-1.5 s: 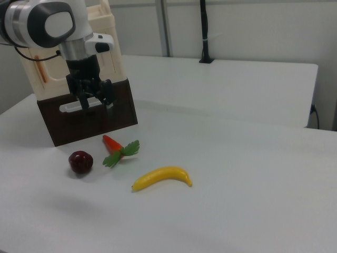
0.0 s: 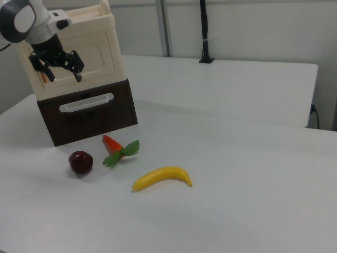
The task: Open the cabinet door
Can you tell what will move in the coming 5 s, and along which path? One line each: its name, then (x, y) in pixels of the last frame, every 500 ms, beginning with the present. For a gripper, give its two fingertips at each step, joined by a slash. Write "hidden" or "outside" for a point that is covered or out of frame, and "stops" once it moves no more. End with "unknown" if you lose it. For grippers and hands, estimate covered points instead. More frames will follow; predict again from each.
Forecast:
gripper: (83, 81)/(58, 80) (61, 72)/(35, 73) (53, 65)/(30, 67) (54, 65)/(33, 68) (47, 67)/(41, 68) (45, 68)/(41, 69) (46, 72)/(41, 72) (51, 77)/(37, 78) (53, 62)/(26, 64) (39, 39)/(11, 41) (34, 44)/(7, 46)

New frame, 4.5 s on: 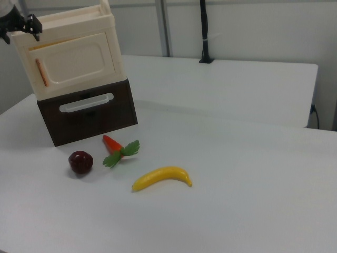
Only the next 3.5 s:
cream cabinet door with orange handle: (74, 62) (74, 62) (76, 64) (83, 66) (98, 67) (112, 68) (118, 67) (121, 66)
gripper: (40, 39)/(12, 42) (34, 44)/(6, 46) (40, 52)/(13, 54) (50, 56)/(23, 57) (78, 61)/(51, 60) (84, 72)/(59, 69) (99, 94)/(77, 90) (110, 112)/(89, 107)

